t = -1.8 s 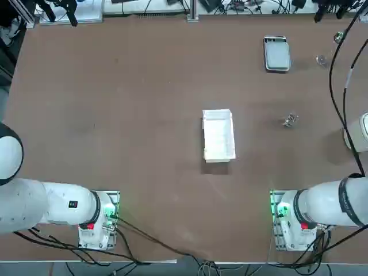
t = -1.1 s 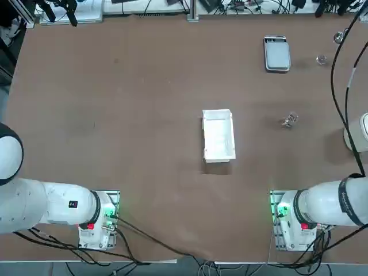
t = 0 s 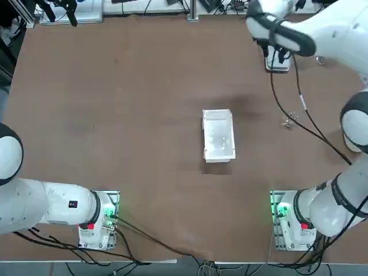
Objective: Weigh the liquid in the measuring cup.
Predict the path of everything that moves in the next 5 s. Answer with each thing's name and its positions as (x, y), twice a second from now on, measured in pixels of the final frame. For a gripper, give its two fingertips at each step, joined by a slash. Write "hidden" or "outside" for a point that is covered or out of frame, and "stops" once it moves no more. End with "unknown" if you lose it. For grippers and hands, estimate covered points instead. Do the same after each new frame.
right gripper: (266, 57)/(282, 63) (273, 79)/(282, 70) (272, 90)/(279, 78) (272, 100)/(276, 87) (273, 109)/(275, 95) (277, 115)/(281, 100) (281, 119)/(286, 105) (283, 121)/(289, 106) (285, 122)/(292, 108) (287, 124)/(295, 109) (288, 125)/(296, 110)

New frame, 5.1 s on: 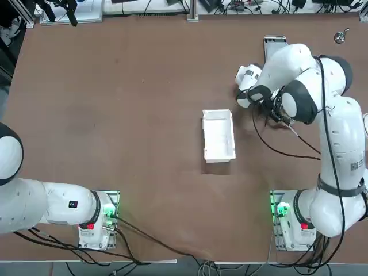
small clear measuring cup: (290, 120) (290, 120) (290, 120) (290, 120) (290, 120) (290, 120) (290, 120) (290, 119) (290, 110) (290, 88) hidden
right gripper: (289, 125)/(297, 110) (289, 126)/(297, 111) (289, 127)/(298, 112) (289, 128)/(299, 114) (290, 129)/(300, 115) (292, 129)/(301, 116) (293, 129)/(301, 116) (293, 128)/(299, 117) (294, 120)/(298, 108) (290, 97)/(294, 85) (286, 67)/(283, 53)

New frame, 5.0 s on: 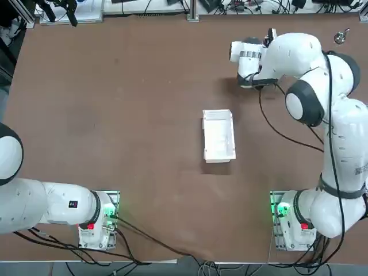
right gripper: (286, 67)/(283, 53) (284, 57)/(279, 45) (283, 56)/(279, 44) (283, 57)/(279, 42) (279, 57)/(274, 39) (271, 52)/(267, 31) (263, 41)/(262, 17) (275, 28)/(279, 12) outside (315, 8)/(339, 7) (315, 8)/(339, 7)

